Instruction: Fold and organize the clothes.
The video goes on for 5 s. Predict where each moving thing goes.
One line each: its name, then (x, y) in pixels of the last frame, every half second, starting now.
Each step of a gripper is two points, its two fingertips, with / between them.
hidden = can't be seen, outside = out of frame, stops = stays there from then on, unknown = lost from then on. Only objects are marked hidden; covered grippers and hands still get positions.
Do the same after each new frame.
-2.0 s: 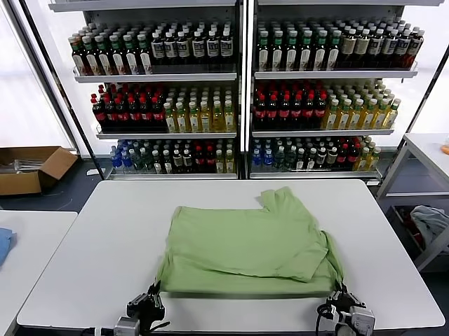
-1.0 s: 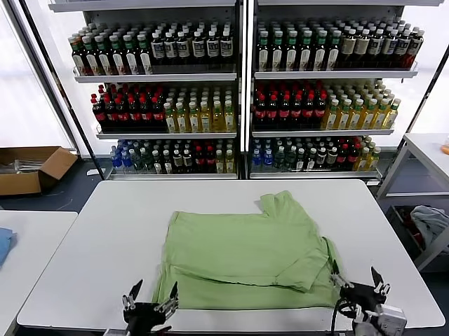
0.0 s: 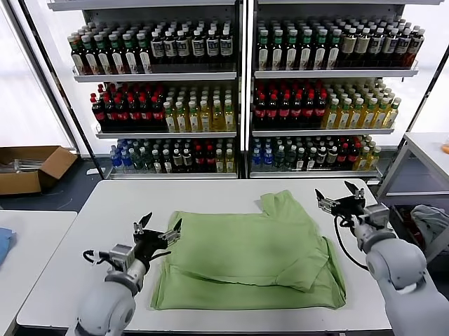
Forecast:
green polo shirt: (249, 258) (249, 258) (249, 258) (249, 258) (249, 258) (249, 259) (249, 259) (249, 258) (249, 261) (249, 266) (248, 272)
robot's left gripper: (153, 214)/(181, 220) (155, 207)/(179, 212) (161, 203)/(184, 208) (169, 205)/(191, 209) (169, 208)/(190, 212) (179, 216)/(187, 217) (183, 216)/(185, 217) (179, 206)/(181, 206) (177, 209)/(178, 209) (175, 221)/(177, 221) (175, 241)/(176, 242)
robot's right gripper: (339, 181)/(312, 187) (315, 180)/(292, 182) (301, 184)/(279, 186) (296, 191)/(275, 192) (294, 196)/(275, 197) (289, 199)/(281, 199) (288, 198)/(286, 198) (293, 187)/(292, 187) (309, 193)/(308, 193) (320, 216)/(318, 216) (326, 240)/(324, 240)

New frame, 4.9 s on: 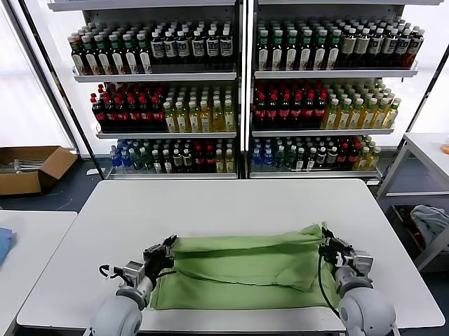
green polo shirt: (248, 271) (248, 275) (248, 275) (248, 275) (248, 275) (248, 275) (248, 275) (246, 275) (207, 270) (113, 262) (112, 261)
robot's left gripper: (174, 236)/(176, 237) (175, 249)/(177, 250) (172, 249)/(182, 252) (160, 240)/(185, 246) (153, 248)/(181, 250) (153, 259)/(180, 259) (158, 264)/(179, 264) (166, 265)/(170, 265) (136, 253)/(138, 253) (26, 232)/(28, 232) (64, 228)/(66, 228)
robot's right gripper: (325, 234)/(323, 234) (327, 252)/(325, 252) (327, 260)/(324, 260) (338, 242)/(318, 241) (340, 228)/(308, 226) (336, 228)/(304, 226) (338, 226)/(306, 224) (339, 225)/(307, 223) (338, 223)/(306, 221) (334, 223)/(301, 221) (339, 227)/(306, 225)

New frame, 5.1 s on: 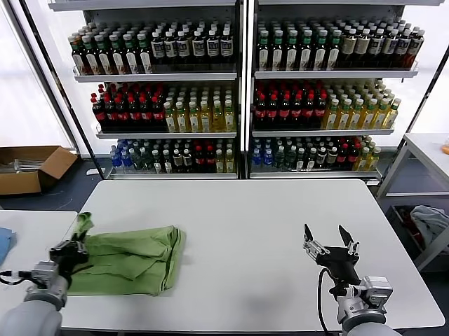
green polo shirt: (116, 262) (128, 262) stops
robot's left gripper: (81, 230)/(83, 230) (133, 235)/(135, 235) (154, 237)/(156, 237) (164, 238)/(170, 239) (177, 246)/(198, 248) (150, 222)/(178, 220) (95, 233)/(126, 230) (81, 247)/(111, 244) (87, 258)/(115, 253) (103, 260)/(117, 258) (106, 255)/(108, 254)
robot's right gripper: (338, 228)/(306, 226) (334, 234)/(302, 232) (332, 239)/(299, 237) (331, 240)/(299, 237) (330, 239)/(298, 237) (323, 235)/(292, 233) (322, 231)/(290, 231) stops

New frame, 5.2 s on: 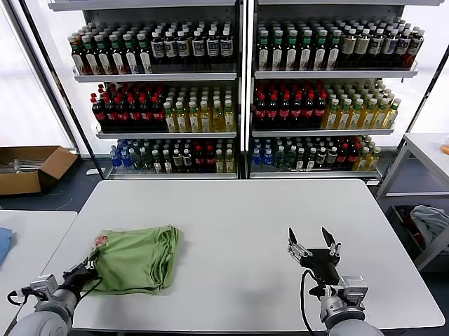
green polo shirt: (129, 261) (96, 257) (63, 249) (116, 246) (151, 256) (163, 260) (166, 260) (166, 260) (166, 260) (167, 260) (192, 256)
robot's left gripper: (98, 253)/(100, 253) (35, 236)/(38, 235) (31, 222)/(34, 222) (134, 228)/(136, 228) (177, 237)/(179, 237) (194, 226)/(209, 228) (149, 227)/(180, 229) (129, 235)/(160, 236) (124, 238)/(155, 239) (122, 241)/(154, 242) (126, 242)/(158, 241)
robot's right gripper: (322, 229)/(290, 229) (318, 227)/(287, 227) (322, 230)/(291, 229) (330, 235)/(298, 234) (328, 238)/(297, 237) (319, 243)/(289, 241) (264, 248)/(239, 245) (226, 244)/(205, 235) (213, 248)/(195, 238) (205, 243)/(199, 240) (223, 237)/(221, 236)

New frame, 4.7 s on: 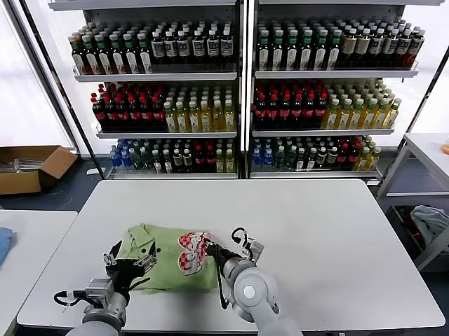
green polo shirt: (168, 259) (208, 254) (237, 250) (245, 249) stops
robot's left gripper: (122, 242)/(154, 243) (130, 243)/(162, 242) (138, 244)/(169, 243) (140, 247)/(171, 246) (141, 252)/(172, 250) (142, 253)/(173, 252) (140, 252)/(171, 250) (141, 253)/(172, 252) stops
robot's right gripper: (206, 241)/(204, 240) (240, 236)/(239, 235) (293, 231)/(286, 231) (293, 226)/(269, 227) (282, 234)/(258, 230) (279, 241)/(256, 236) (270, 232)/(244, 233) (268, 251)/(241, 253) (270, 260)/(243, 262) (278, 240)/(249, 242) (276, 233)/(249, 234)

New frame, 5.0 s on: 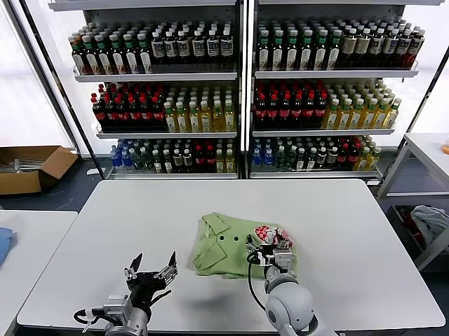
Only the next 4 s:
robot's left gripper: (143, 255)/(174, 254) (143, 256)/(174, 254) (144, 258)/(175, 256) (146, 257)/(177, 256) (147, 255)/(178, 253) (135, 243)/(168, 240) (123, 236)/(156, 231) (119, 229)/(153, 225) (122, 229)/(156, 225)
robot's right gripper: (276, 233)/(249, 235) (275, 239)/(249, 239) (277, 237)/(251, 237) (289, 226)/(261, 227) (303, 228)/(275, 227) (330, 221)/(300, 221) (352, 227)/(320, 225) (360, 226)/(327, 224) (360, 227)/(328, 225)

